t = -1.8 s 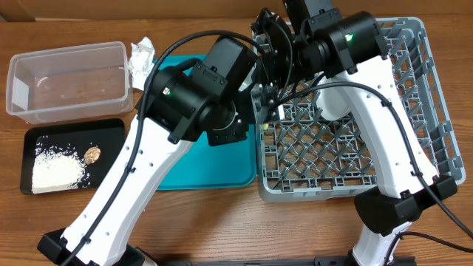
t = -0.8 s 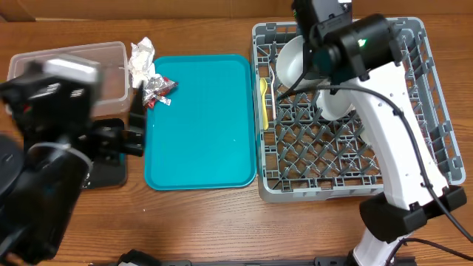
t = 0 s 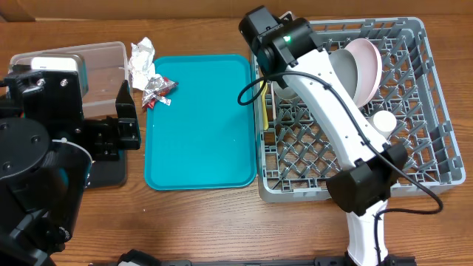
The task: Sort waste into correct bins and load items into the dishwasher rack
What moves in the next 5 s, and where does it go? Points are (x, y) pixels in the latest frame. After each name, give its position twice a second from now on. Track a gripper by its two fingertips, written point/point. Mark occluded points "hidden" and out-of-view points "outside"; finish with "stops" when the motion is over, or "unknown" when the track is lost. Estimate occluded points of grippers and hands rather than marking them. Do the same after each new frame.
white bowl: (290, 78) (292, 77) (293, 76) (292, 72) (292, 72) (316, 68) (321, 67) (319, 68) (314, 68) stops
robot's left gripper: (53, 83)/(126, 85) (64, 90)/(134, 94) (77, 87)/(143, 92) (84, 83)/(148, 89) (84, 82)/(148, 89) (84, 83)/(148, 89) (84, 83)/(148, 89) (84, 83)/(148, 89) (85, 81)/(149, 87) (86, 81)/(150, 87) (129, 77)/(186, 91)
robot's right gripper: (314, 61)/(314, 61) (318, 62)/(318, 62) (317, 65)/(317, 65) (300, 67)/(300, 67) (303, 67)/(303, 67) (329, 59)/(329, 59) (336, 62)/(338, 61) (329, 64)/(332, 62) (300, 78)/(313, 64) (280, 85)/(300, 71) (313, 5)/(355, 10)

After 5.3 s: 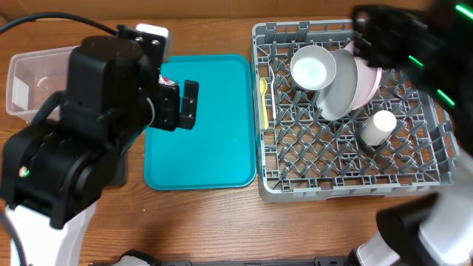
white bowl: (313, 67) (313, 67) (313, 67) (313, 67) (317, 67) (317, 66) (308, 63) (299, 60) (288, 58) (275, 58) (262, 36)
robot's left gripper: (140, 77)/(194, 87) (193, 68)/(236, 76) (124, 71)/(174, 70) (259, 62)/(287, 70) (276, 73)/(293, 76) (277, 60)/(295, 61) (279, 60)/(296, 61) (279, 64)/(279, 64) (258, 54)/(258, 54) (237, 69)/(237, 69) (241, 47)/(241, 47)
robot's right gripper: (351, 13)/(391, 18) (350, 23)/(389, 29) (306, 46)/(333, 47) (378, 41)/(429, 60) (373, 61)/(423, 78) (365, 56)/(413, 74) (362, 56)/(410, 73) (361, 56)/(409, 73) (361, 56)/(409, 74) (360, 57)/(407, 74) (357, 57)/(403, 74)

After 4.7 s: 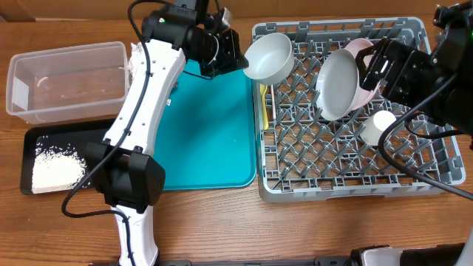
white bowl: (269, 58) (258, 52) (259, 67) (270, 49) (273, 52) (275, 56) (274, 69) (261, 88) (241, 103) (221, 113) (201, 124)
robot's left gripper: (245, 63)/(246, 63) (240, 73)/(240, 73) (241, 86)/(241, 86) (250, 65)/(251, 65) (216, 78)/(216, 78) (235, 58)/(235, 58) (263, 59)/(264, 59) (257, 66)/(257, 66) (198, 106)/(200, 107) (192, 116)/(209, 120) (209, 130)/(222, 137)

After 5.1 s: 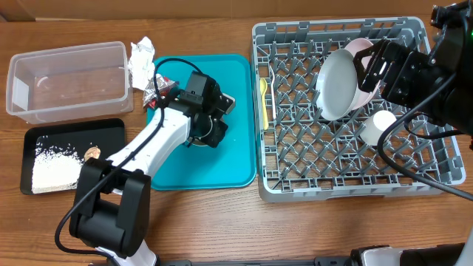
white bowl: (201, 124) (201, 124) (205, 123) (227, 105) (248, 87) (269, 72) (278, 72) (289, 72) (292, 75) (282, 82) (277, 84)
robot's left gripper: (212, 131)/(222, 137) (217, 133)/(221, 135) (217, 131)/(217, 131) (243, 39)/(243, 39) (254, 63)/(254, 63) (269, 68)/(269, 68) (275, 62)/(275, 62) (282, 69)/(282, 69) (289, 72)/(289, 72) (272, 76)/(273, 73) (246, 72)/(247, 59)

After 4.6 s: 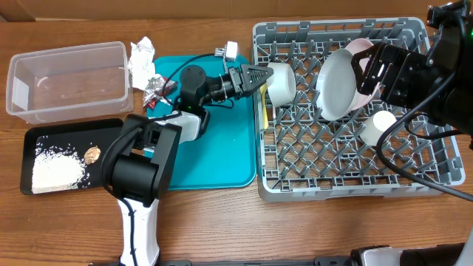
red and silver foil wrapper: (158, 91) (158, 91) (158, 91) (158, 91) hidden hidden (166, 106) hidden hidden (77, 92) hidden
twisted white tissue: (141, 72) (141, 72) (141, 72) (141, 72) hidden (141, 72) (141, 72) (141, 72) (141, 72) (141, 72) (157, 83)
robot's left gripper: (269, 75)/(272, 70) (239, 70)/(239, 58) (195, 43)/(200, 46) (102, 98)/(146, 87) (150, 92)/(181, 98) (154, 83)/(175, 90) (173, 92)/(173, 92) (98, 58)/(101, 58) (110, 23)/(136, 24) (144, 39)/(159, 41) (153, 48)/(153, 48)
robot's right gripper: (354, 60)/(401, 73) (353, 61)/(402, 72) (384, 86)/(437, 84) (373, 50)/(423, 70) (370, 47)/(419, 67) (367, 50)/(415, 70) (367, 50)/(415, 70) (367, 50)/(415, 70) (359, 49)/(406, 69) (354, 48)/(400, 68) (354, 49)/(400, 68)

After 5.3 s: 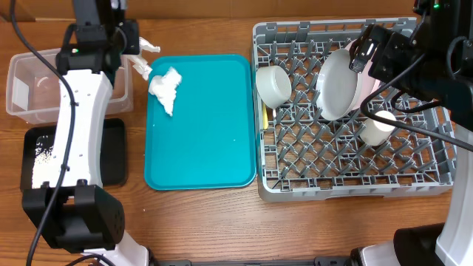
red and silver foil wrapper: hidden (79, 94) (77, 92) hidden hidden (71, 96) (71, 97) (71, 100) hidden (67, 99) (67, 99)
crumpled white napkin: (139, 58) hidden (143, 72) (110, 80) (64, 93) (58, 103) (58, 103) hidden hidden (58, 106) (58, 106)
twisted white tissue: (166, 89) (166, 89) (166, 89) (166, 89) (167, 90) (167, 87) (142, 72) (91, 87) stops
robot's left gripper: (120, 29)/(120, 29) (139, 49)/(139, 49) (155, 71)/(155, 71) (69, 42)/(81, 40) (147, 58)/(167, 60) (166, 85)/(167, 85) (114, 38)/(114, 38) (66, 66)/(104, 60) (37, 109)/(98, 101) (42, 123)/(103, 115) (46, 117)/(105, 109)
robot's right gripper: (352, 49)/(398, 68) (350, 49)/(396, 68) (350, 49)/(396, 68) (349, 49)/(395, 68) (348, 50)/(393, 68) (348, 50)/(393, 68) (348, 50)/(393, 68) (347, 46)/(393, 64) (380, 94)/(433, 89) (375, 108)/(426, 104) (392, 94)/(466, 63)

